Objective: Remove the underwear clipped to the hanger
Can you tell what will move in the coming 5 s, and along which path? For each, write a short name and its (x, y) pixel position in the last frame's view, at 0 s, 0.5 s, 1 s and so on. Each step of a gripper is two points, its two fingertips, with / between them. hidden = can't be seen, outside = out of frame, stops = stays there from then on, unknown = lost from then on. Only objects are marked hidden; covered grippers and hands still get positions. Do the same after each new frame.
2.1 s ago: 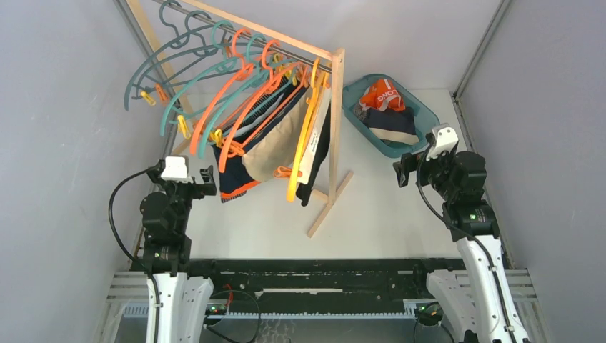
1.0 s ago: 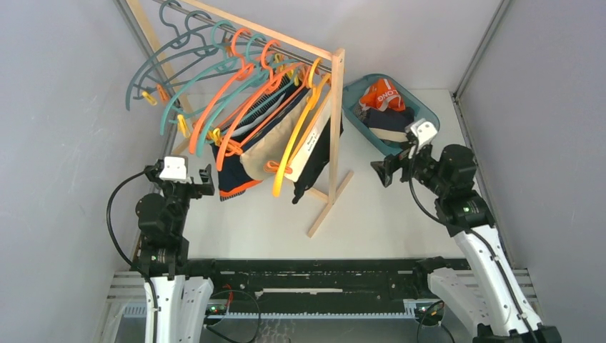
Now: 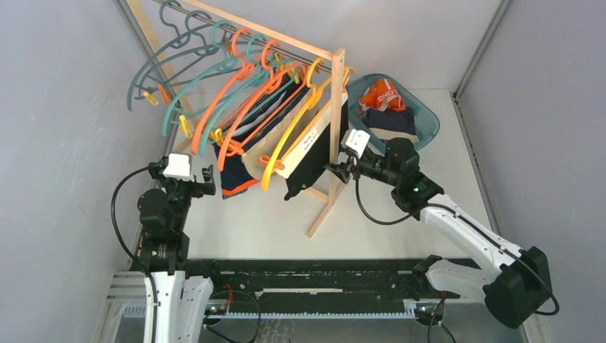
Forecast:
wooden clothes rack: (251, 118) (248, 101) (244, 91) stops
teal laundry basket: (391, 115) (391, 115) (391, 115) (391, 115) (392, 116) (404, 127) (414, 135) stops
orange plastic hanger: (235, 89) (239, 66) (243, 53) stops
navy striped underwear: (248, 130) (254, 103) (262, 85) (267, 94) (260, 83) (256, 108) (264, 86) (259, 104) (258, 108) (258, 108) (263, 93)
orange clothespin: (205, 134) (216, 109) (226, 94) (229, 98) (225, 94) (218, 97) (229, 96) (220, 97) (218, 98) (218, 98) (224, 96)
yellow clothespin: (279, 59) (270, 35) (264, 20) (268, 23) hidden (269, 31) hidden (266, 27) (265, 28) (265, 28) hidden
robot's left gripper: (178, 161)/(211, 164) (178, 161)/(211, 164) (179, 160)/(212, 165) (184, 161)/(216, 167) (189, 161)/(220, 169) (186, 161)/(218, 170) (173, 164)/(207, 175) (171, 108)/(203, 120) (199, 71)/(222, 78) (215, 57)/(232, 63) (228, 59)/(240, 63)
robot's right gripper: (324, 164)/(332, 147) (322, 121)/(327, 112) (339, 116)/(356, 95) (376, 131)/(397, 113) (384, 152)/(397, 141) (390, 164)/(395, 162) (374, 164)/(394, 157) (369, 159)/(388, 149) stops

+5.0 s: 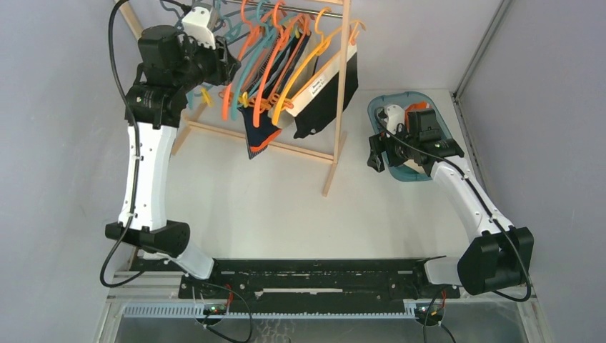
orange plastic hanger: (242, 53) (238, 52) (237, 52) (237, 51) (239, 51) (237, 78) (232, 103) (225, 121) (208, 152) (221, 187) (253, 191)
navy striped underwear: (263, 93) (255, 104) (256, 98) (260, 89) (264, 83) (253, 121) (242, 152) (236, 161) (216, 180) (219, 211) (250, 215)
orange clothespin: (224, 96) (216, 96) (218, 97) (223, 97) (222, 99) (218, 126) (212, 147) (205, 162) (189, 179) hidden hidden
yellow clothespin: hidden (267, 27) (267, 21) (267, 15) (276, 12) (271, 42) (261, 78) (252, 98) (237, 116) (258, 160) (305, 175)
robot's left gripper: (227, 59)/(240, 63) (237, 60)/(242, 62) (234, 58)/(236, 58) (237, 57)/(239, 58) (239, 54)/(241, 55) (231, 88)/(234, 89) (234, 110)/(236, 112) (226, 122)/(228, 123) (195, 158)/(198, 159) (209, 198)/(211, 200) (238, 192)/(239, 194)
robot's right gripper: (369, 163)/(387, 153) (368, 163)/(386, 153) (367, 164)/(385, 153) (368, 164)/(386, 153) (367, 164)/(385, 153) (366, 165)/(383, 154) (363, 167)/(380, 155) (363, 169)/(380, 156) (359, 172)/(375, 159) (355, 175)/(369, 159) (346, 184)/(356, 162)

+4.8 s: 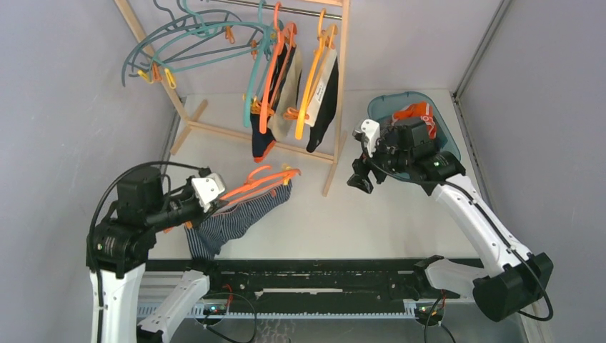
orange plastic hanger: (239, 195) (266, 188) (279, 188) (288, 188) (288, 189) (290, 187) (294, 183) (297, 183) (299, 178) (304, 178) (307, 180)
navy striped underwear: (235, 217) (266, 213) (282, 212) (295, 211) (296, 211) (297, 210) (276, 216) (262, 221) stops
yellow clothespin: (286, 174) (322, 177) (335, 182) (346, 186) (347, 185) (349, 182) (352, 183) (354, 185) (354, 184) (357, 187) (360, 192)
robot's left gripper: (227, 198)/(228, 200) (251, 188)/(251, 190) (262, 183)/(262, 186) (266, 187)/(266, 190) (267, 188)/(267, 191) (269, 186)/(269, 189) (271, 182)/(271, 185) (272, 181)/(272, 184) (275, 177)/(275, 179) (279, 177)/(279, 179) (285, 178)/(285, 181)
robot's right gripper: (348, 182)/(359, 162) (344, 171)/(354, 149) (347, 172)/(354, 154) (346, 181)/(348, 165) (346, 180)/(347, 170) (346, 177)/(347, 171) (348, 174)/(349, 170) (350, 177)/(354, 161) (363, 168)/(372, 145) (346, 186)/(351, 161) (340, 185)/(340, 176)

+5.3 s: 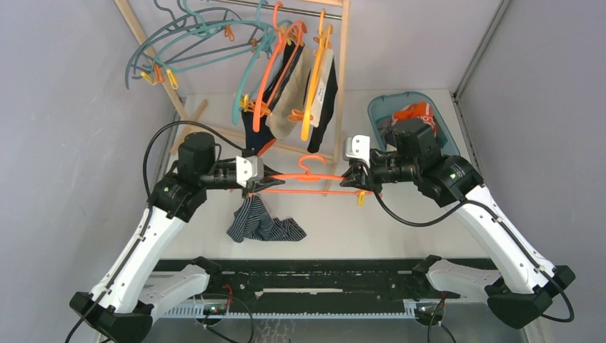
orange plastic hanger: (309, 182) (315, 191) (326, 199) (330, 198) stops
navy striped underwear: (262, 223) (265, 227) (269, 228) (272, 226) (274, 227) (274, 227) (274, 227) (274, 227) (274, 227) (274, 228) (275, 232)
orange clothespin: (250, 192) (261, 197) (274, 200) stops
yellow clothespin: (361, 196) (363, 196) hidden hidden hidden hidden hidden hidden hidden hidden (382, 204)
robot's left gripper: (286, 178)/(286, 181) (278, 175)/(280, 193) (264, 174)/(270, 195) (265, 165)/(272, 181) (275, 178)/(280, 185) (279, 185)/(283, 190) (279, 189)/(282, 193) stops
robot's right gripper: (340, 181)/(340, 180) (344, 189)/(344, 187) (360, 193)/(360, 191) (365, 196)/(365, 194) (364, 197)/(364, 195) (365, 196)/(365, 194) (365, 196)/(365, 194) (365, 195)/(365, 194) (365, 195)/(365, 193) (365, 194)/(365, 192) (365, 189)/(365, 187)

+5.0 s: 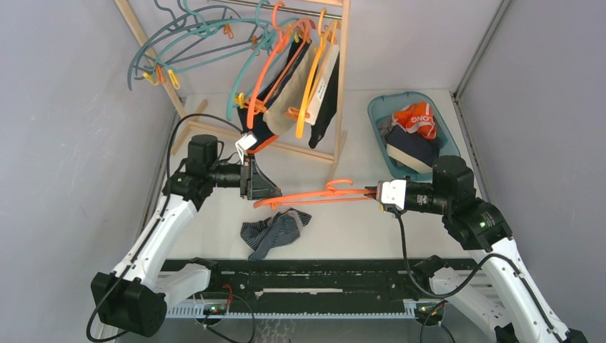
orange clothespin: (275, 200) (274, 202) (272, 201) (263, 187) (251, 183) (257, 193) (269, 204) stops
yellow clothespin: (382, 204) (386, 207) (389, 211) (388, 213) (384, 215) (380, 216) stops
robot's left gripper: (281, 192)/(282, 194) (280, 192)/(281, 194) (280, 192)/(281, 194) (268, 177)/(270, 179) (254, 167)/(257, 172) (268, 194)/(269, 202) (278, 204)/(277, 211) stops

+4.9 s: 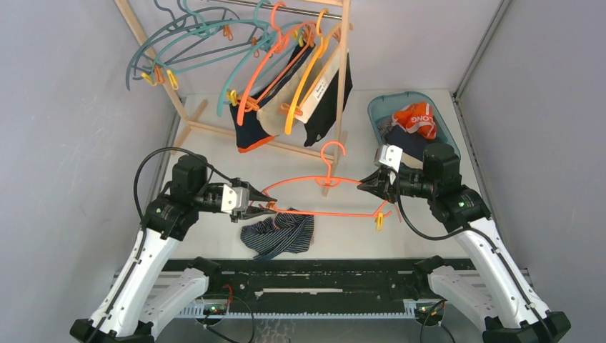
orange plastic hanger: (328, 189) (328, 188) (327, 187) (325, 186) (323, 193) (322, 199) (321, 198) (302, 200) (252, 193) (209, 183) (202, 141)
orange clothespin: (271, 206) (271, 206) (270, 206) (269, 206) (270, 218) (271, 227) (269, 227) (253, 229) (216, 228) (189, 227) (184, 192)
yellow clothespin: (380, 221) (379, 221) (380, 220) (379, 217) (379, 218) (378, 218) (377, 218) (354, 212) (293, 188) (244, 167) (242, 119)
robot's left gripper: (277, 203)/(276, 211) (277, 203)/(276, 211) (277, 204)/(276, 211) (274, 197)/(272, 221) (265, 189)/(267, 222) (269, 190)/(274, 205) (273, 207)/(273, 209) (260, 210)/(260, 210) (220, 209)/(220, 209) (188, 209)/(188, 209) (180, 170)/(180, 170)
robot's right gripper: (358, 184)/(359, 183) (358, 185)/(358, 183) (358, 184)/(359, 182) (359, 181)/(359, 179) (354, 185)/(355, 183) (354, 190)/(354, 188) (354, 188)/(354, 186) (351, 195)/(355, 174) stops

